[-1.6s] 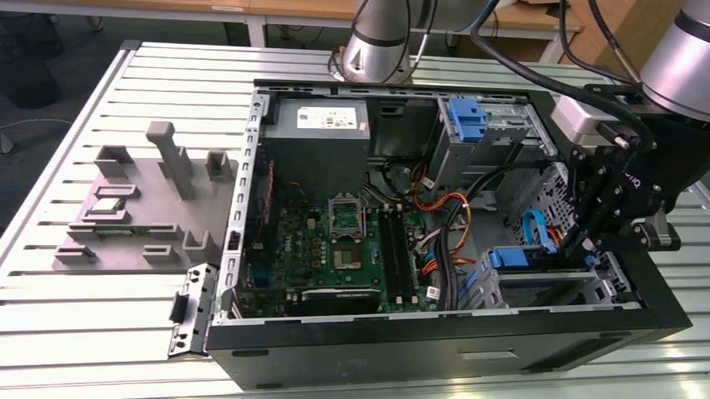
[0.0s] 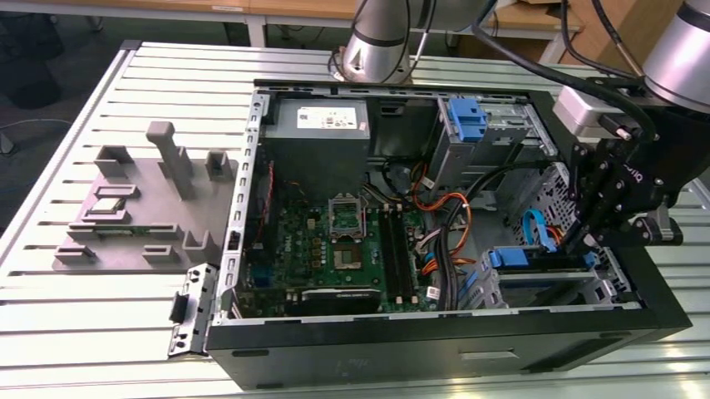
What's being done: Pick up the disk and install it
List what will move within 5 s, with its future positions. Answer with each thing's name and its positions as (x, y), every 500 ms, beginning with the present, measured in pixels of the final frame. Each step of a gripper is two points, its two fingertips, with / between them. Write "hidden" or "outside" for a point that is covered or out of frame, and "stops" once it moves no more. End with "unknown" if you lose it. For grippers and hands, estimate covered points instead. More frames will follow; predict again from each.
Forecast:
gripper: (571, 244)/(574, 249) (570, 244)/(573, 249) (569, 244)/(572, 249) (567, 244)/(570, 249) (565, 245)/(568, 250) (565, 246)/(567, 251) (563, 243)/(569, 254) (567, 236)/(575, 251) (577, 225)/(586, 240) (571, 214)/(579, 230) (568, 204)/(575, 219)

